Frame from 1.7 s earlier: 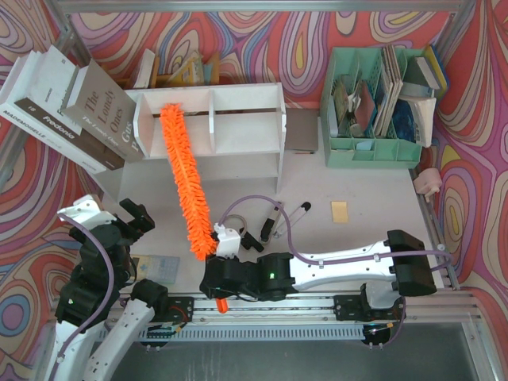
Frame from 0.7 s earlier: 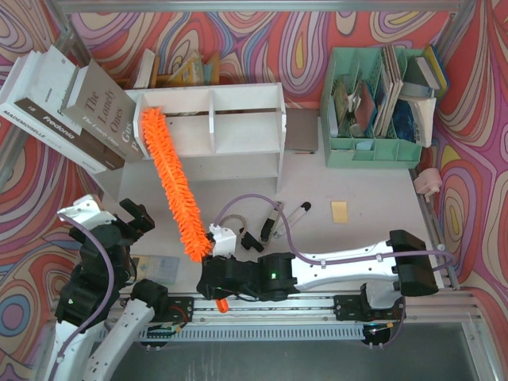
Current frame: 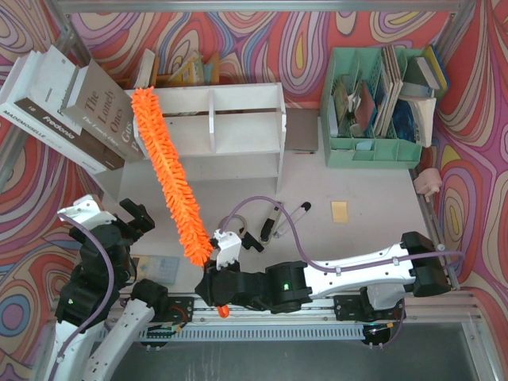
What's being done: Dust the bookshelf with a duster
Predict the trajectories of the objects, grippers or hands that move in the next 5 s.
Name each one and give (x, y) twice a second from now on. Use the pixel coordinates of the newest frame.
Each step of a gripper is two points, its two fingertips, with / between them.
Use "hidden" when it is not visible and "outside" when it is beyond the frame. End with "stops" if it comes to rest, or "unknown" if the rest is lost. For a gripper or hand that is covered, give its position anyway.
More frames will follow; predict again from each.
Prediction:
orange fluffy duster: (175, 185) (212, 173) (236, 172) (241, 177) (244, 179) (246, 180) (244, 179) (238, 176) (250, 175) (247, 181) (264, 181)
robot's right gripper: (197, 289)/(204, 286) (219, 270)/(226, 267) (239, 275)/(246, 273) (234, 281)/(242, 280) (246, 278)/(253, 277) (234, 283)/(241, 281) (237, 277)/(245, 275) (236, 275)/(244, 274) (243, 273)/(251, 272) (241, 277)/(248, 277) (246, 276)/(254, 276)

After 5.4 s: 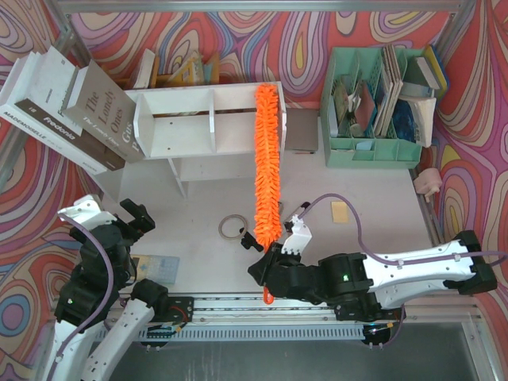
orange fluffy duster: (268, 177) (271, 183) (247, 187) (234, 188) (240, 186) (247, 184) (258, 182) (244, 182) (252, 179) (237, 182) (263, 179)
robot's right gripper: (250, 270)/(257, 270) (255, 276)/(262, 277) (233, 283)/(240, 282) (242, 277)/(249, 277) (234, 281)/(241, 280) (240, 277)/(247, 277) (245, 275)/(252, 275) (231, 280)/(238, 279) (241, 274)/(249, 273) (234, 278)/(241, 277) (253, 270)/(261, 271)

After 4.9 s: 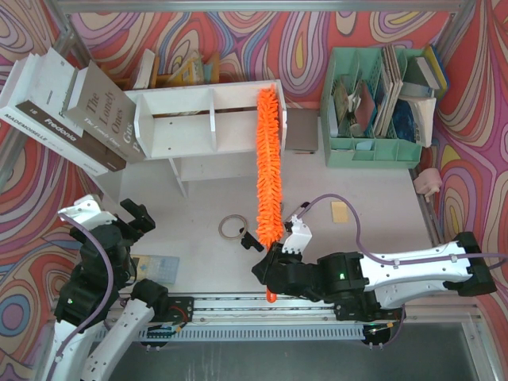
orange fluffy duster: (269, 178) (243, 181) (267, 174) (267, 149) (243, 145) (282, 143) (312, 150) (304, 159) (296, 162) (293, 179) (293, 157)
robot's right gripper: (254, 270)/(261, 270) (232, 280)/(240, 279) (258, 267)/(265, 267) (256, 255)/(264, 254) (255, 258)/(262, 254) (285, 251)/(293, 249) (308, 252)/(316, 251) (303, 257)/(311, 256) (294, 250)/(302, 249) (299, 266)/(306, 265) (293, 253)/(301, 252)

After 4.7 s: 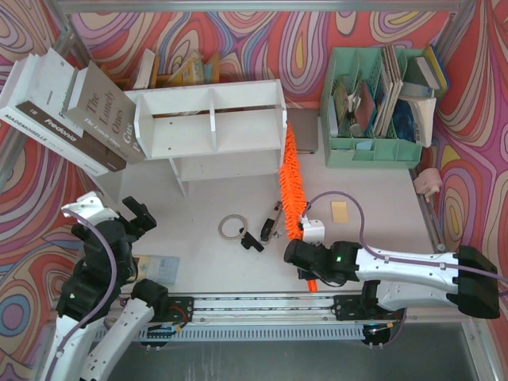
orange fluffy duster: (291, 189) (294, 131) (298, 144) (296, 162) (293, 180) (293, 169) (295, 159) (293, 180) (292, 179) (293, 173) (292, 185)
robot's right gripper: (299, 271)/(306, 270) (293, 231)/(300, 230) (302, 237)/(309, 236) (302, 253)/(309, 252) (298, 270)/(306, 269) (292, 250)/(300, 249) (293, 248)/(301, 247) (299, 270)/(306, 269) (296, 256)/(303, 255) (298, 264)/(305, 263) (298, 278)/(305, 277)

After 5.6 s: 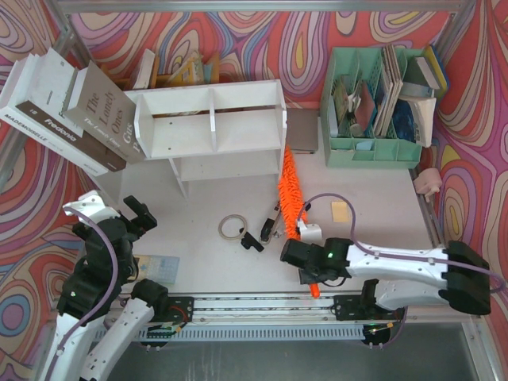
orange fluffy duster: (290, 200) (294, 184) (298, 188) (315, 162) (303, 127) (258, 148) (242, 162) (244, 190) (246, 219) (261, 234) (278, 230)
robot's right gripper: (303, 279)/(310, 278) (301, 263)/(309, 262) (310, 274)/(317, 273) (313, 250)/(321, 249) (314, 231)/(322, 229) (299, 241)/(306, 236) (292, 252)/(298, 247) (280, 258)/(286, 252) (286, 302)/(292, 296) (300, 321)/(307, 317) (300, 318)/(307, 315)

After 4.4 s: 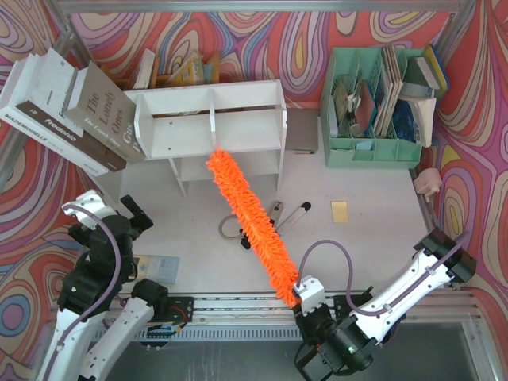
orange fluffy duster: (259, 235) (276, 230) (275, 216) (222, 220) (232, 212) (222, 212) (235, 206) (256, 199) (251, 200) (225, 206) (244, 202)
robot's left gripper: (106, 224)/(137, 207) (106, 225)/(137, 207) (114, 221)/(145, 205) (117, 220)/(148, 206) (116, 223)/(147, 209) (118, 227)/(148, 212) (115, 230)/(145, 214) stops
robot's right gripper: (299, 321)/(306, 317) (300, 319)/(307, 316) (291, 302)/(299, 300) (253, 308)/(259, 304) (266, 296)/(273, 292) (264, 297)/(270, 293) (281, 287)/(288, 285) (257, 292)/(264, 289) (282, 285)/(289, 284) (256, 292)/(263, 288) (273, 284)/(281, 282)

